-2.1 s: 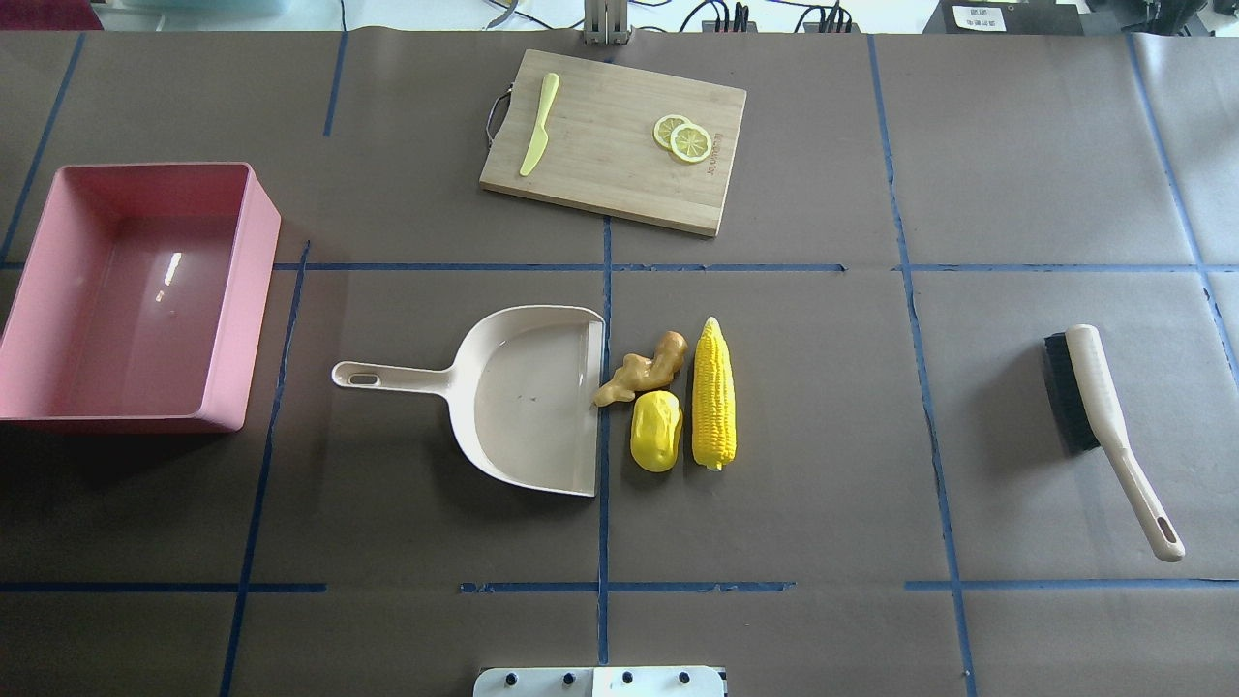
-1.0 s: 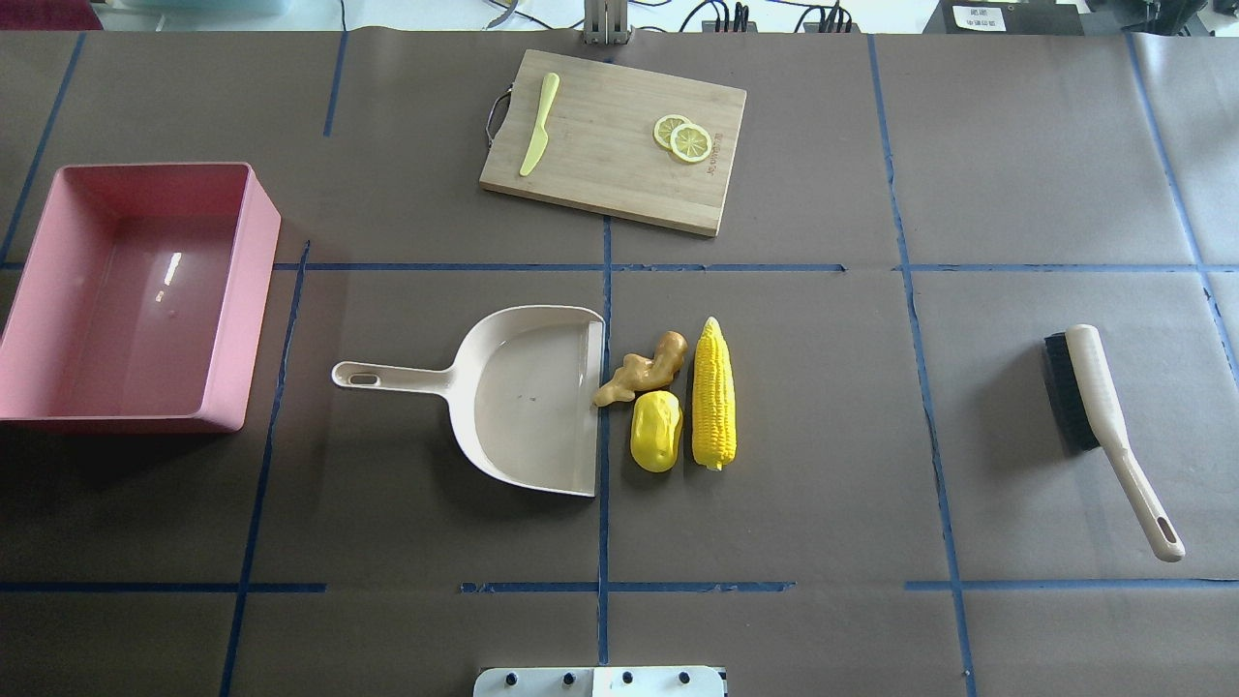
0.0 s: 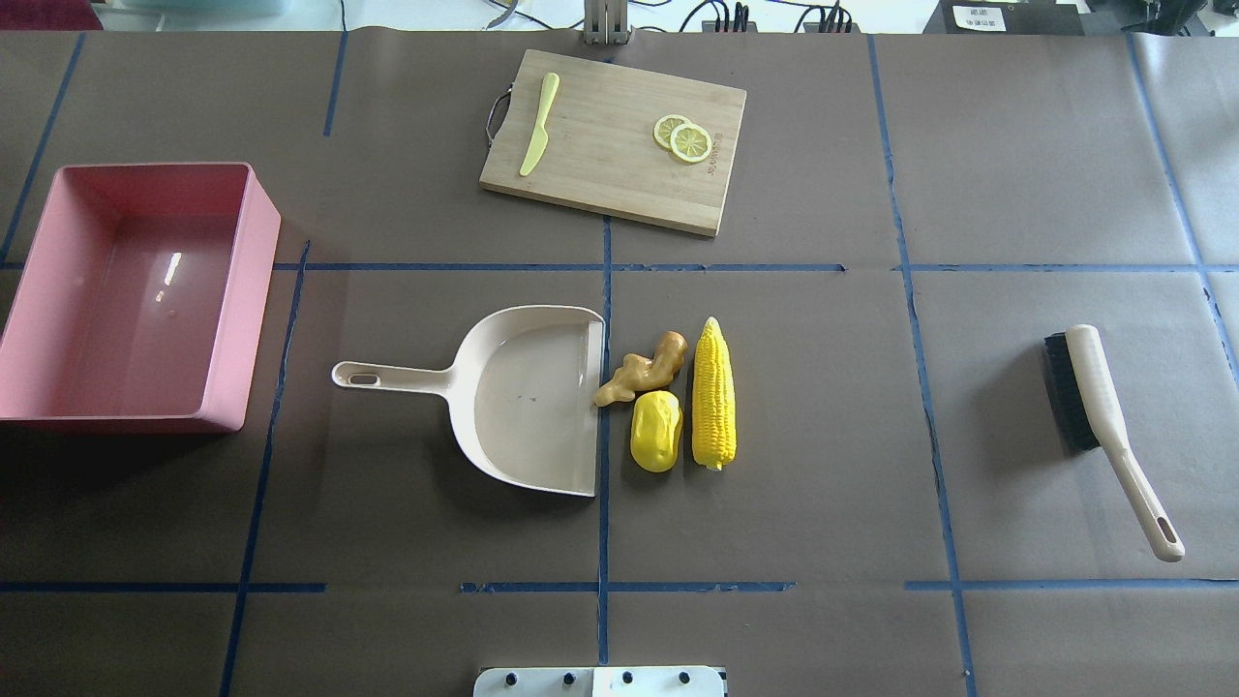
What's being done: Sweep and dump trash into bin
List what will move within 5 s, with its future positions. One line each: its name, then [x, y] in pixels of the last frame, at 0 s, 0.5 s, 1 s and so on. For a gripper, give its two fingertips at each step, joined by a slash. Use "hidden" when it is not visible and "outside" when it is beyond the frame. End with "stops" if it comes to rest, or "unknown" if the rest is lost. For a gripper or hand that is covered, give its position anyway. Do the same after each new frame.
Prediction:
robot's left gripper: outside outside outside/[39, 217] [63, 159]/[108, 212] [116, 182]/[157, 236] [145, 192]/[183, 246] [153, 197]/[190, 251] stops
robot's right gripper: outside outside outside [1210, 279]/outside [1137, 357]/[1214, 374] [1085, 447]/[1162, 463] [1091, 473]/[1170, 487] [1093, 483]/[1159, 493] [1092, 492]/[1138, 498] stops

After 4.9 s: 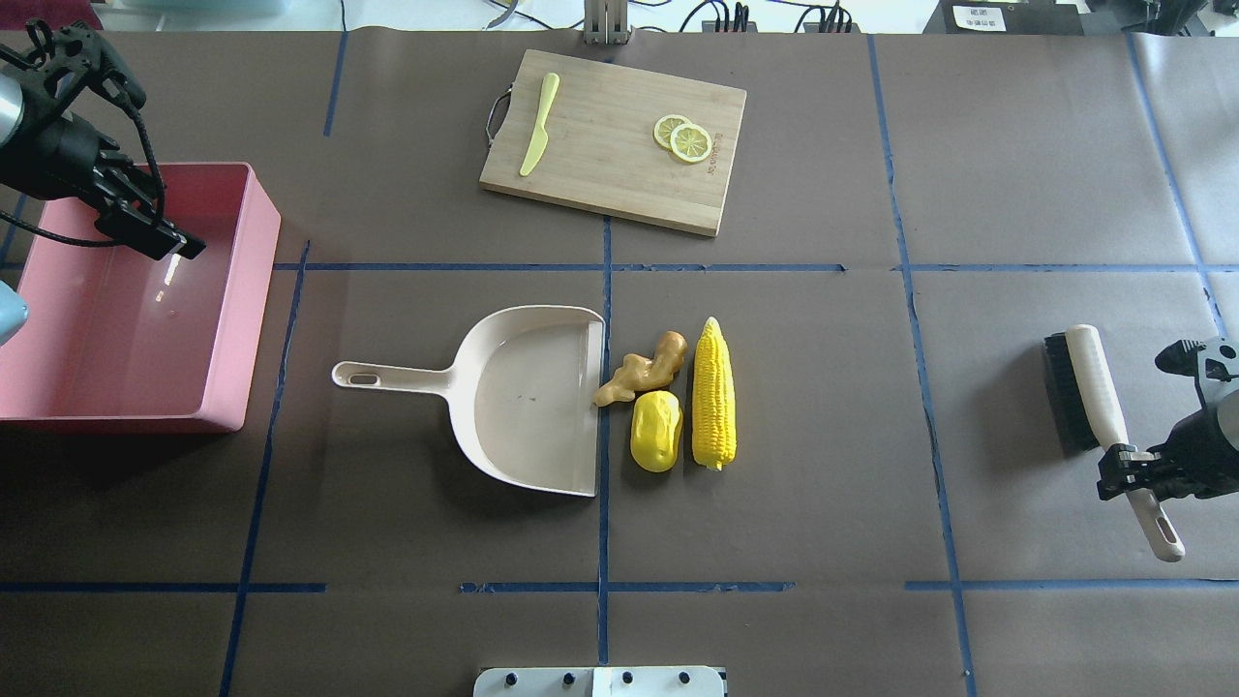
beige hand brush with black bristles: [1102, 420] [1104, 420] [1118, 420] [1108, 409] [1088, 405] [1051, 392] [1022, 375] [1013, 368] stops
robot's left gripper: [160, 196]/[196, 251] [160, 196]/[196, 250] [161, 195]/[197, 250] [164, 194]/[200, 249] [226, 206]/[255, 266] [316, 275]/[321, 346] [394, 323]/[388, 393] [406, 322]/[400, 392] [405, 334]/[400, 403] [405, 344]/[400, 413] [414, 358]/[409, 427]
robot's right gripper: [1100, 493]/[1141, 498] [1102, 489]/[1143, 494] [1111, 490]/[1134, 493] [1109, 476]/[1131, 479] [1085, 480]/[1107, 482] [1047, 470]/[1069, 472] [1008, 447]/[1032, 449] stops

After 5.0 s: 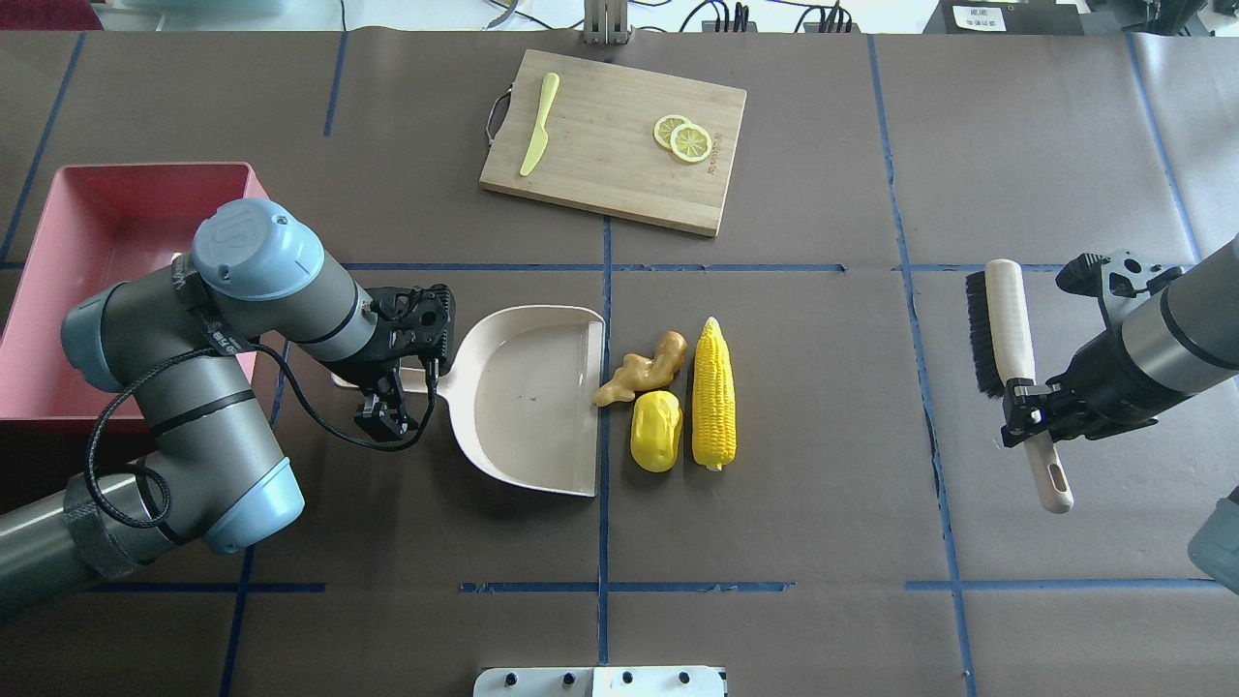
beige hand brush with black bristles: [1014, 366] [1014, 366] [1014, 364] [1003, 366] [956, 382] [881, 409] [849, 436] [826, 457] [798, 465] [763, 463] [715, 461]
yellow corn cob: [712, 397] [712, 397] [712, 397] [712, 397] [712, 397] [712, 397] [712, 397] [712, 397] [712, 397] [712, 397] [675, 397]
yellow lumpy potato: [656, 430] [656, 430] [656, 430] [656, 430] [656, 430] [656, 430] [656, 430] [656, 430] [656, 430] [656, 430] [629, 436]
robot's left gripper: [414, 358]/[409, 427] [415, 346]/[411, 414] [413, 360]/[410, 410] [398, 381]/[397, 406] [400, 383]/[400, 408] [406, 388]/[405, 413] stops
robot's right gripper: [1005, 440]/[1028, 442] [1004, 439]/[1028, 441] [1005, 438]/[1028, 441] [997, 440]/[1020, 443] [950, 455]/[973, 457] [873, 487]/[898, 487] [847, 509]/[873, 507] [833, 531]/[858, 528] [811, 547]/[835, 544] [760, 540]/[783, 538] [711, 538]/[734, 536]

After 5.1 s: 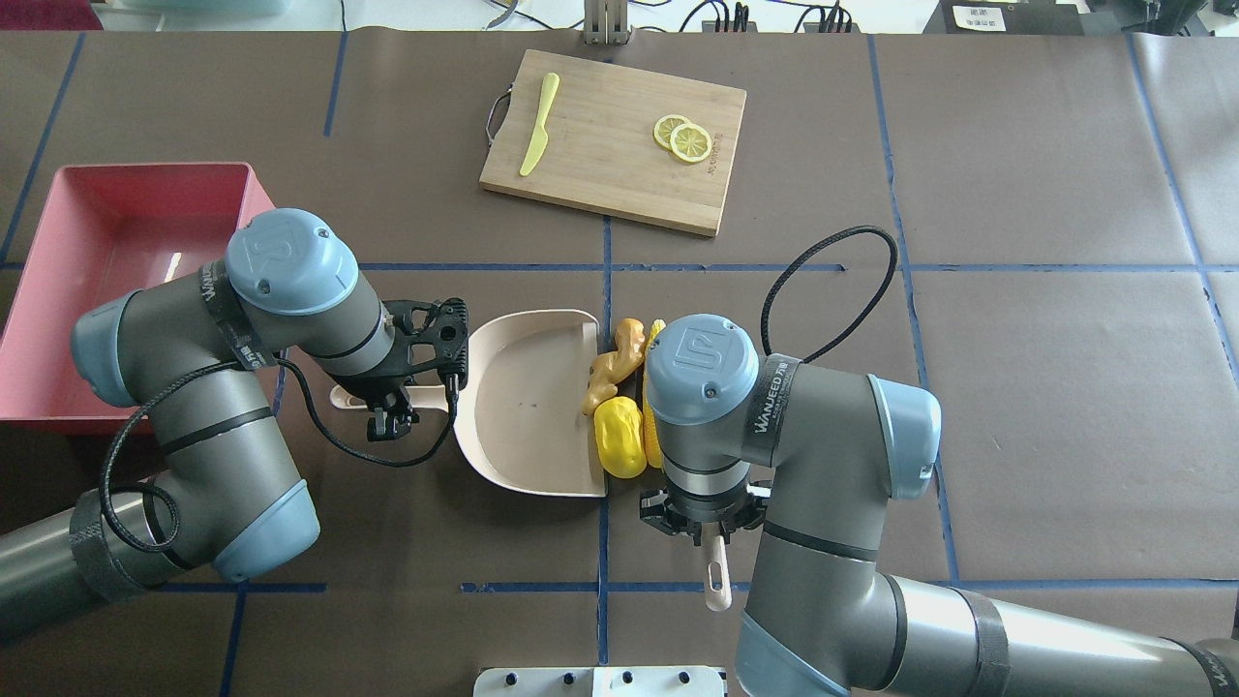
beige dustpan: [511, 403] [515, 406] [517, 407] [522, 407] [524, 408] [525, 409] [526, 408] [533, 406] [538, 405] [523, 359] [438, 284]
beige hand brush with black bristles: [701, 461] [664, 463] [642, 463] [628, 450] [608, 446] [616, 430] [659, 378] [690, 355] [746, 340] [794, 316] [826, 296]
yellow corn cob: [662, 397] [626, 400] [603, 393] [589, 382] [587, 380] [589, 385] [589, 385] [595, 385] [607, 382] [591, 330] [489, 255]
ginger root: [616, 366] [596, 361] hidden [577, 343] [580, 341] [579, 345] [586, 343] [595, 343] [602, 339] [587, 291] [496, 210]
yellow lumpy potato: [619, 438] [545, 445] [519, 442] [524, 443] [516, 443] [513, 443] [516, 443] [523, 443] [530, 442] [514, 402] [422, 335]
robot's left gripper: [410, 396]/[409, 421] [414, 402]/[413, 427] [417, 404]/[416, 428] [420, 407]/[419, 432] [420, 408]/[419, 433] [420, 408]/[420, 432] [423, 408]/[422, 433] [432, 406]/[431, 431] [436, 407]/[436, 431] [424, 378]/[423, 403] [342, 308]/[343, 333]
robot's right gripper: [701, 538]/[724, 536] [670, 541]/[693, 539] [630, 539]/[653, 537] [604, 533]/[627, 531] [586, 530]/[609, 529] [601, 512]/[625, 511] [646, 465]/[671, 467] [669, 445]/[693, 447] [715, 431]/[741, 434] [765, 412]/[792, 415] [811, 385]/[836, 389]

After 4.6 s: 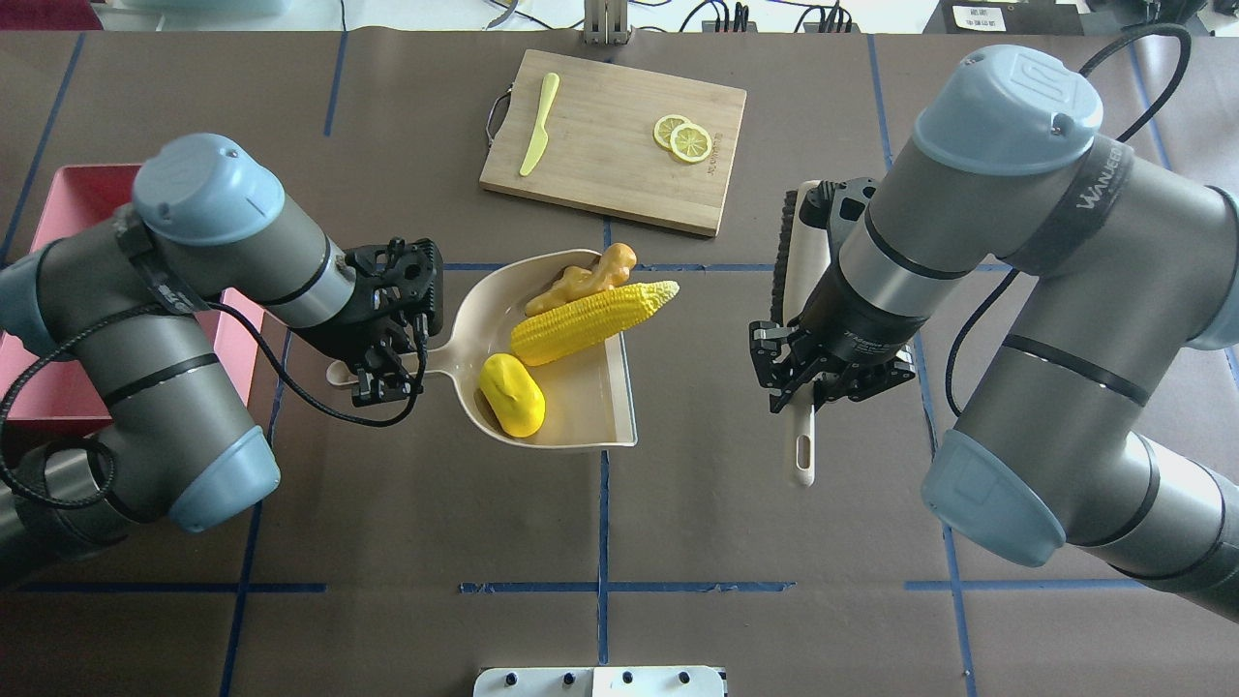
beige dustpan: [521, 350] [421, 271] [315, 194] [106, 170] [50, 187] [12, 219] [4, 255] [5, 234] [5, 213] [5, 208] [9, 193]
beige hand brush with black bristles: [802, 312] [830, 293] [859, 274] [887, 257] [895, 248] [911, 248] [974, 297] [1025, 334] [1064, 361] [1082, 375] [1110, 399]
yellow corn cob: [589, 321] [469, 242] [344, 166] [133, 152] [58, 175] [7, 221] [2, 298] [55, 303] [124, 292] [188, 269] [186, 269]
ginger root: [585, 283] [478, 195] [365, 112] [147, 98] [59, 125] hidden hidden hidden [227, 252] stops
yellow lumpy potato: [511, 395] [404, 323] [291, 255] [86, 235] hidden hidden hidden hidden hidden [153, 346] [165, 387]
robot's left gripper: [416, 369]/[416, 394] [319, 294]/[321, 320] [137, 238]/[138, 265] outside outside outside outside outside outside outside outside
robot's right gripper: [773, 407]/[799, 411] [815, 382]/[841, 386] [846, 364]/[871, 367] [861, 350]/[887, 353] [868, 341]/[894, 345] [877, 339]/[903, 343] [949, 386]/[974, 388] [1030, 435]/[1056, 435] [1059, 455]/[1084, 453] [1074, 465]/[1099, 463] [1113, 490]/[1137, 488]

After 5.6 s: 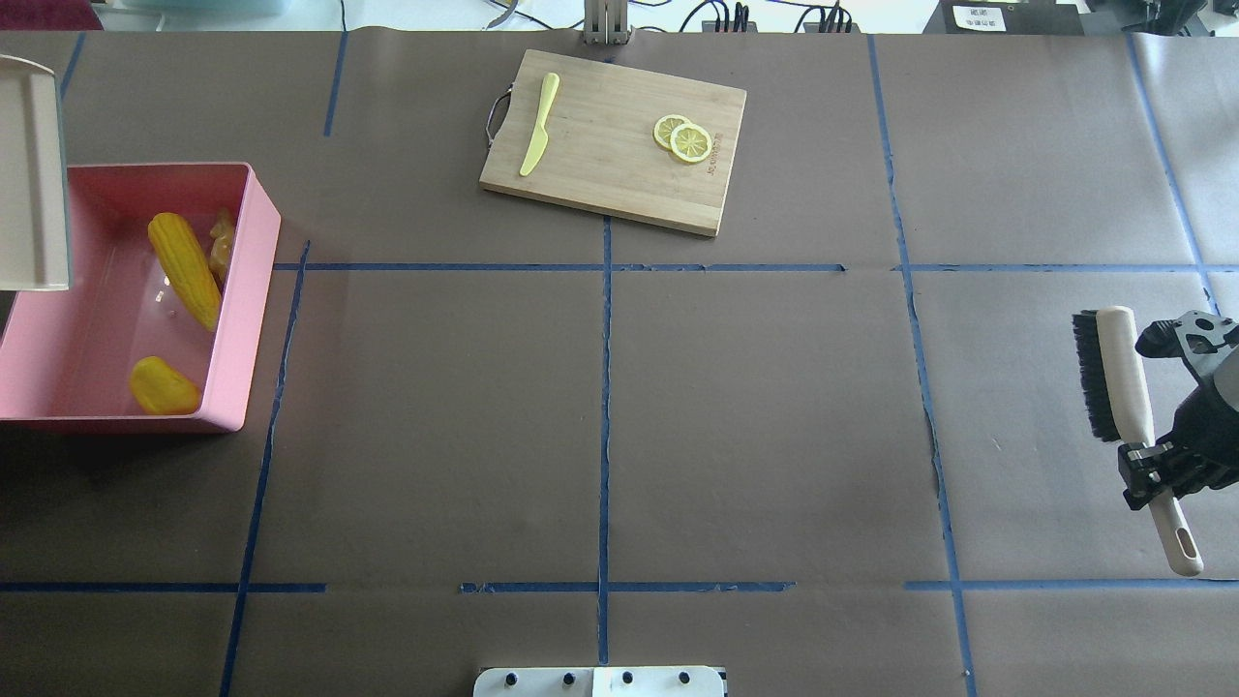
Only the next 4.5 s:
beige dustpan: [19, 174] [60, 149] [101, 134] [141, 142] [180, 154] [251, 195] [337, 259] [419, 326] [475, 371] [487, 383]
beige hand brush with black bristles: [1129, 416] [1130, 408] [1126, 401] [1114, 395] [1103, 399] stops
robot's left gripper: outside outside outside outside [15, 151]/[18, 184] [108, 190]/[108, 221] [216, 232]/[213, 260] [299, 309]/[295, 336] [375, 371]/[374, 397] [384, 381]/[383, 406]
robot's right gripper: [1133, 506]/[1156, 505] [1146, 497]/[1168, 497] [1115, 473]/[1137, 473] [1112, 471]/[1133, 471] [1102, 469]/[1145, 469] [1094, 451]/[1170, 452] [1118, 392]/[1195, 397] [1137, 333]/[1216, 345] [1164, 297]/outside [1165, 292]/outside

